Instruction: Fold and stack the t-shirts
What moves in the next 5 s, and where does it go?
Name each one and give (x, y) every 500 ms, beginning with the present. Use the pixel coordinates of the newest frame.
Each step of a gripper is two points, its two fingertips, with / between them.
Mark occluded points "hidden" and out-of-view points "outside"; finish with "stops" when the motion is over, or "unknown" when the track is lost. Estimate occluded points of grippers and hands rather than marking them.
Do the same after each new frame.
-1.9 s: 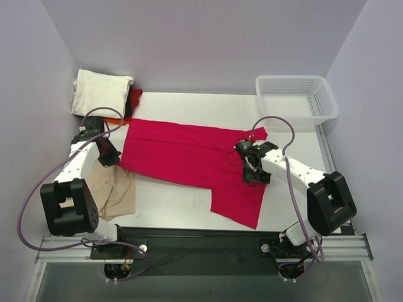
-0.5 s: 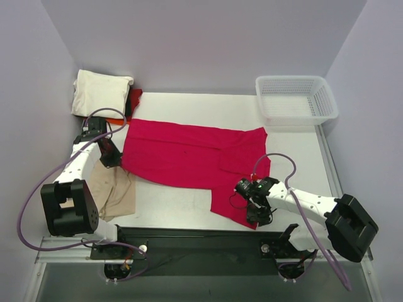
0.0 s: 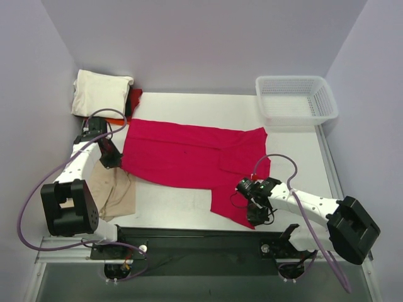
crimson t-shirt: (204, 164) (203, 165) (202, 165) (201, 162) (200, 157) stops
robot's left gripper: (120, 165)/(120, 165) (117, 172)/(117, 172) (115, 178)/(115, 178) (120, 165)/(120, 165) (123, 150)/(123, 150) (127, 145)/(127, 145) (118, 143)/(134, 135) (125, 140)/(142, 132) (129, 139)/(147, 131) (145, 147)/(163, 142) (145, 149)/(163, 144)
robot's right gripper: (254, 226)/(254, 226) (266, 222)/(266, 222) (275, 210)/(275, 210) (280, 187)/(280, 187) (278, 171)/(278, 171) (275, 162)/(275, 162) (273, 157)/(273, 157) (268, 147)/(275, 150) (260, 148)/(270, 151) (239, 167)/(245, 168) (234, 170)/(239, 170)

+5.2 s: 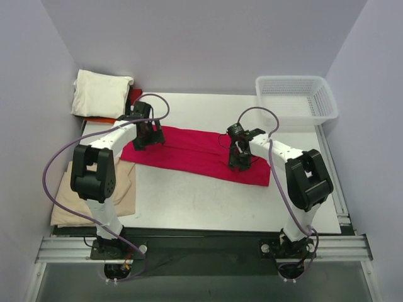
crimson t-shirt: (199, 154) (199, 154) (199, 154) (199, 154) (199, 153) (199, 153) (199, 153) (199, 153) (199, 153) (198, 151) (195, 145)
robot's right gripper: (233, 171)/(238, 171) (236, 172)/(236, 172) (234, 160)/(234, 160) (231, 151)/(231, 151) (230, 147)/(230, 147) (228, 147)/(228, 147) (224, 142)/(228, 142) (232, 137)/(240, 137) (245, 150)/(253, 151) (235, 165)/(244, 166) (227, 148)/(235, 148)

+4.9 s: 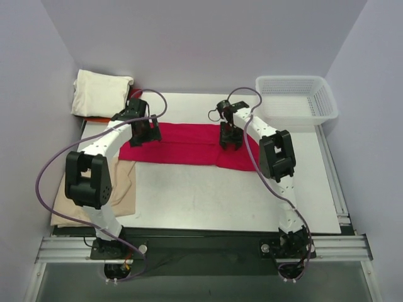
crimson t-shirt: (195, 145) (195, 144) (195, 144) (196, 145) (200, 150) (205, 162) (210, 175) (216, 182) (217, 182) (217, 182) (211, 175)
robot's left gripper: (141, 145)/(159, 140) (134, 145)/(153, 139) (115, 150)/(133, 140) (111, 156)/(128, 144) (111, 158)/(128, 146) (116, 157)/(132, 146) (133, 145)/(150, 137) (162, 139)/(179, 135) (206, 139)/(222, 141) (232, 151)/(246, 160) (223, 141)/(238, 151)
robot's right gripper: (227, 150)/(235, 150) (229, 133)/(237, 133) (172, 155)/(182, 150) (176, 153)/(186, 149) (185, 162)/(193, 158) (197, 179)/(204, 176) (216, 199)/(222, 196) (212, 174)/(224, 170) (260, 148)/(274, 152) (272, 153)/(285, 160) (277, 154)/(289, 160)

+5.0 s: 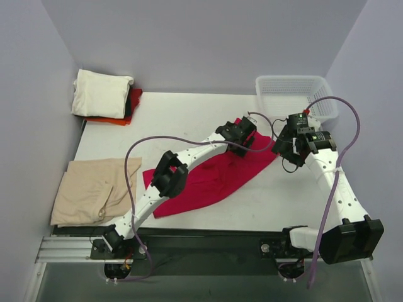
crimson t-shirt: (211, 174) (192, 163) (180, 157) (179, 157) (179, 157) (180, 160) (183, 164) (187, 169) (188, 170) (189, 167) (188, 156)
robot's left gripper: (223, 141)/(238, 151) (186, 127)/(204, 131) (167, 119)/(185, 120) (160, 107)/(178, 107) (138, 94)/(158, 91) (136, 101)/(156, 98) (139, 104)/(159, 101) (163, 121)/(182, 121) (180, 136)/(198, 136) (183, 140)/(202, 139) (182, 130)/(200, 127)
robot's right gripper: (277, 154)/(289, 160) (271, 156)/(282, 162) (221, 168)/(232, 166) (186, 189)/(194, 182) (178, 198)/(185, 191) (190, 207)/(195, 200) (214, 217)/(220, 210) (208, 182)/(218, 175) (229, 163)/(241, 161) (233, 163)/(246, 162) (235, 163)/(248, 163)

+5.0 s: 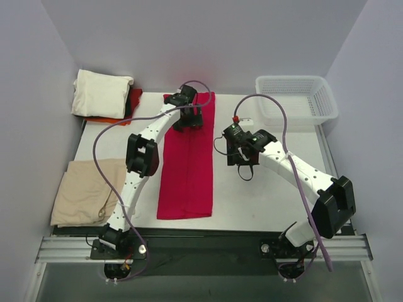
crimson t-shirt: (188, 157) (186, 148) (186, 148) (186, 148) (186, 148) (186, 148) (186, 148) (186, 148) (186, 148) (187, 150) (189, 154)
robot's left gripper: (182, 130)/(200, 127) (180, 121)/(197, 120) (158, 126)/(179, 126) (143, 179)/(159, 177) (147, 199)/(161, 195) (147, 202)/(160, 198) (151, 202)/(162, 197) (152, 202)/(162, 197) (153, 202)/(157, 200) (155, 201)/(155, 201) (156, 203)/(156, 202)
robot's right gripper: (235, 163)/(248, 163) (232, 161)/(244, 161) (223, 174)/(234, 172) (203, 186)/(215, 184) (200, 195)/(210, 193) (203, 197)/(211, 195) (204, 200)/(211, 198) (201, 202)/(208, 199) (204, 204)/(206, 203) (207, 205)/(207, 205) (214, 213)/(214, 213)

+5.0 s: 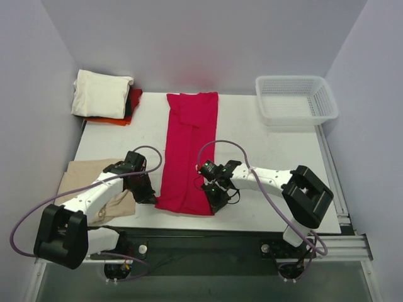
crimson t-shirt: (190, 155) (191, 159) (192, 147) (193, 142) (193, 136) (193, 134) (194, 131) (194, 131) (194, 131) (194, 130) (193, 127)
robot's left gripper: (156, 203)/(156, 202) (157, 210)/(158, 210) (162, 186)/(162, 186) (171, 160)/(171, 160) (169, 140)/(170, 140) (171, 136)/(172, 136) (168, 129)/(178, 127) (166, 121)/(176, 118) (172, 136)/(181, 135) (173, 141)/(183, 139) (172, 132)/(181, 129)
robot's right gripper: (214, 213)/(214, 213) (216, 217)/(216, 217) (219, 190)/(219, 190) (219, 166)/(219, 166) (218, 147)/(218, 147) (218, 144)/(218, 144) (218, 133)/(228, 133) (217, 144)/(227, 144) (209, 144)/(219, 144) (207, 136)/(216, 136) (212, 129)/(221, 130)

